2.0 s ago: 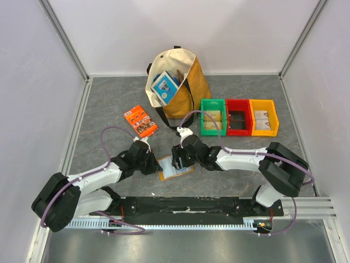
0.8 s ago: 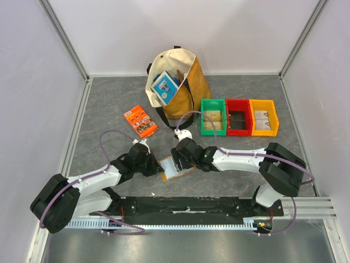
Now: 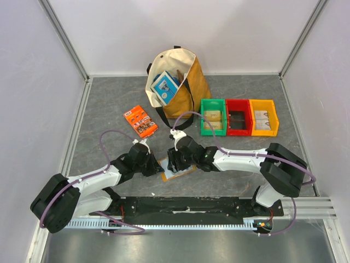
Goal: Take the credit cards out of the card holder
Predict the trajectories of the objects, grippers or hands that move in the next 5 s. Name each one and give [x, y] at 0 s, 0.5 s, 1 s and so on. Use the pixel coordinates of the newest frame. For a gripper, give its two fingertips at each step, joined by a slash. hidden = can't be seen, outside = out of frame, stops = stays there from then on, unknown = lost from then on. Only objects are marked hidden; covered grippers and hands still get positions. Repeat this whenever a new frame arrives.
robot's left gripper: [163, 170]/[163, 170] [157, 168]/[159, 166] [162, 160]/[165, 159] [162, 169]/[164, 169] [162, 169]/[164, 169] [163, 169]/[164, 169] [163, 169]/[164, 169] [163, 169]/[164, 169] [163, 169]/[164, 169] [163, 170]/[165, 169] [158, 167]/[160, 166]
robot's right gripper: [168, 167]/[176, 163] [167, 168]/[175, 163] [177, 161]/[187, 156] [177, 164]/[187, 159] [177, 165]/[185, 161] [176, 163]/[183, 159] [179, 163]/[188, 160] [177, 164]/[185, 160] [177, 164]/[183, 161] [168, 165]/[173, 162] [165, 170]/[170, 168]

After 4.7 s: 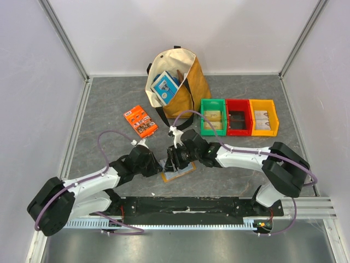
white credit card: [168, 167] [170, 170] [170, 169] [170, 169] [172, 168] [173, 168] [174, 168] [174, 167] [175, 167] stops
robot's left gripper: [162, 170]/[163, 169] [158, 165]/[160, 164] [163, 169]/[163, 169] [163, 169]/[163, 169] [163, 169]/[163, 169] [163, 169]/[165, 168] [169, 166]/[169, 166] stops
robot's right gripper: [164, 170]/[169, 167] [168, 164]/[172, 162] [173, 161]/[175, 160] [174, 164]/[174, 164] [176, 163]/[176, 163] [177, 163]/[177, 163] [177, 163]/[177, 163] [177, 163]/[177, 163] [178, 163]/[178, 163] [179, 163]/[179, 163] [180, 162]/[182, 162]

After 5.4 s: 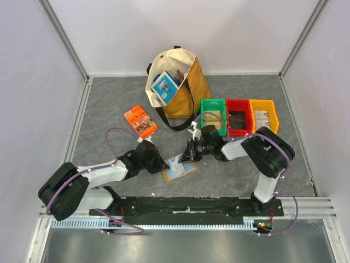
white credit card: [177, 165] [188, 156] [191, 146] [192, 140] [192, 139] [186, 138] [183, 148] [183, 154] [195, 140] [236, 112] [269, 108]
robot's left gripper: [169, 167]/[169, 167] [168, 168]/[168, 168] [160, 156]/[170, 153] [177, 144]/[184, 144] [187, 143]/[189, 143] [179, 139]/[179, 139] [177, 151]/[177, 151] [177, 156]/[177, 156] [170, 143]/[175, 152] [142, 133]/[156, 139] [134, 131]/[149, 136]
robot's right gripper: [179, 162]/[179, 162] [190, 154]/[190, 154] [196, 140]/[196, 140] [197, 137]/[197, 137] [197, 137]/[197, 137] [197, 138]/[201, 137] [193, 147]/[197, 138] [192, 153]/[192, 150] [194, 144]/[194, 144] [248, 111]/[248, 111] [272, 110]/[272, 110]

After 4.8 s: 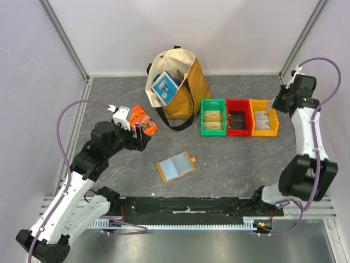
white credit card: [270, 105] [266, 113] [263, 119] stops
robot's left gripper: [135, 132]/[150, 136] [134, 132]/[149, 136] [135, 132]/[150, 136] [147, 137]/[160, 139] [166, 156]/[176, 156] [166, 166]/[173, 166] [166, 166]/[171, 166] [166, 166]/[171, 166] [166, 166]/[171, 166] [167, 166]/[172, 166] [154, 162]/[161, 160]
robot's right gripper: [274, 105]/[274, 105] [263, 114]/[263, 114] [266, 111]/[277, 115] [224, 114]/[236, 114] [187, 151]/[195, 148] [181, 163]/[189, 160] [181, 165]/[188, 162] [180, 163]/[188, 159] [181, 165]/[188, 162] [178, 166]/[182, 164] [164, 174]/[168, 171]

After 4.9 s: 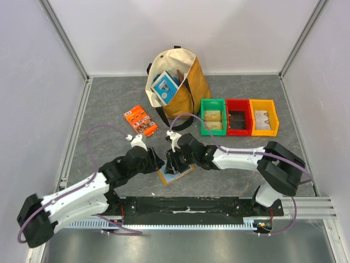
black credit card: [183, 165] [183, 165] [182, 164] [180, 165] [179, 165] [178, 166] [177, 167] [177, 168] stops
robot's left gripper: [156, 164]/[163, 162] [155, 160]/[163, 158] [171, 163]/[177, 161] [171, 167]/[175, 165] [172, 168]/[175, 166] [173, 168]/[174, 167] [173, 169]/[173, 169] [171, 170]/[171, 170] stops
robot's right gripper: [165, 172]/[169, 169] [169, 167]/[174, 163] [185, 161]/[188, 159] [186, 163]/[186, 163] [185, 165]/[185, 165] [184, 165]/[184, 165] [184, 165]/[184, 165] [185, 164]/[185, 164] [183, 164]/[183, 164] [180, 165]/[180, 165] [180, 165]/[180, 165]

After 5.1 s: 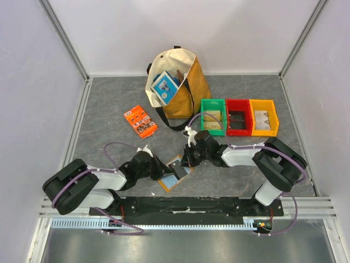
black credit card: [178, 170] [174, 171] [167, 169] [168, 163] [171, 154] [175, 151] [181, 156] [184, 160] [184, 163] [182, 157] [182, 148]
robot's left gripper: [173, 171]/[173, 171] [169, 172]/[169, 172] [162, 168]/[162, 168] [163, 162]/[163, 162] [165, 155]/[165, 155] [161, 151]/[166, 148] [167, 144]/[174, 152] [178, 153]/[179, 160] [182, 158]/[182, 158] [178, 157]/[178, 157] [172, 143]/[172, 143]
robot's right gripper: [180, 165]/[180, 165] [182, 164]/[182, 164] [184, 162]/[185, 162] [177, 157]/[185, 156] [173, 157]/[176, 157] [179, 155]/[179, 155] [184, 158]/[184, 158] [188, 161]/[188, 161] [188, 164]/[188, 164] [188, 162]/[190, 152] [191, 154]/[196, 145]

